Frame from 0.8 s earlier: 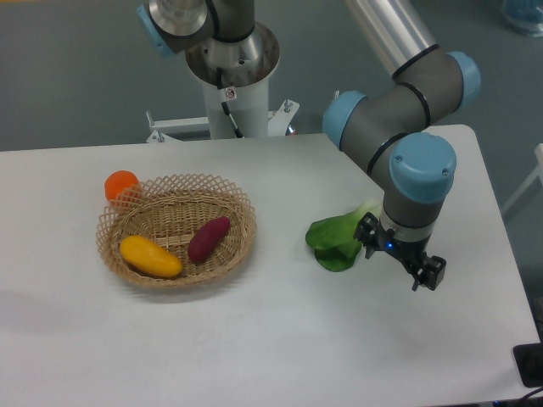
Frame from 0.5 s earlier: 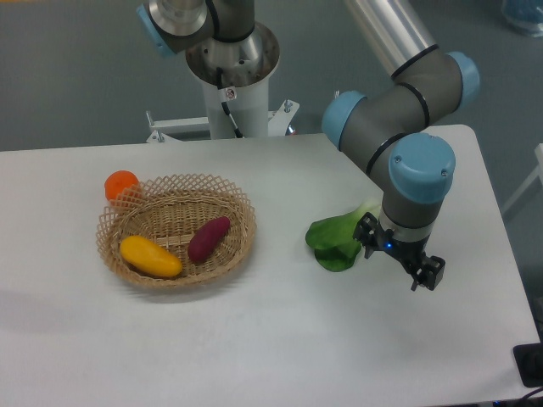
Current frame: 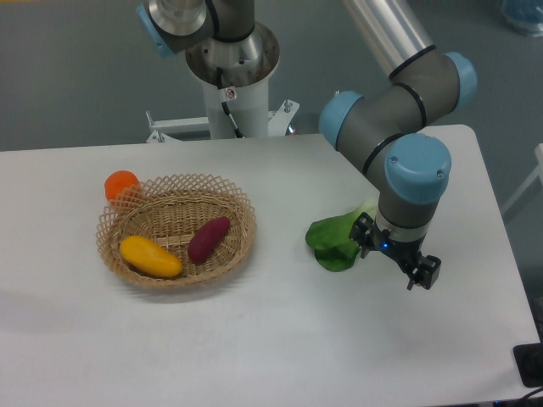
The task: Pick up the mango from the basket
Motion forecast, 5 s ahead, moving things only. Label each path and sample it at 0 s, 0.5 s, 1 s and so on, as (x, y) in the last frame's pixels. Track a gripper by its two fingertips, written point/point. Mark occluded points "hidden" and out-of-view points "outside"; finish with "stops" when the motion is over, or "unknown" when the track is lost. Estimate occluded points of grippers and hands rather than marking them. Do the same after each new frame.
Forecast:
yellow mango: (151, 257) (151, 257) (151, 257) (151, 257) (151, 257) (151, 257) (151, 257) (151, 261) (151, 263) (150, 260) (176, 258)
oval wicker basket: (176, 231) (176, 231) (176, 231) (176, 231) (176, 231) (176, 231) (176, 231) (179, 234) (181, 238) (184, 246) (184, 247)
purple sweet potato: (208, 239) (208, 239) (208, 239) (208, 239) (208, 239) (208, 239) (208, 239) (210, 243) (212, 249) (213, 262) (213, 263)
gripper: (412, 285)/(369, 256) (372, 266)/(331, 240) (300, 252)/(256, 233) (209, 249)/(162, 240) (174, 241)/(126, 243) (171, 242)/(126, 254) (163, 245)/(118, 258) (165, 246)/(121, 261) (161, 248)/(129, 259) (157, 243)/(134, 250) (165, 240)/(145, 245)

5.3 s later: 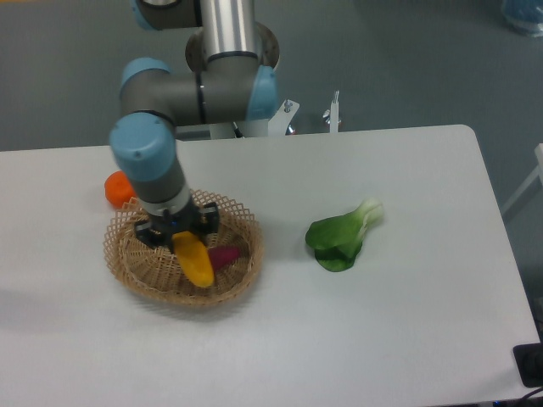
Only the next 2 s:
yellow mango: (193, 258) (254, 266) (316, 272) (356, 286) (367, 289)
gripper: (194, 242)/(175, 247) (262, 255)/(245, 259) (325, 260)/(306, 260) (368, 275)/(351, 272) (379, 280)/(359, 275)

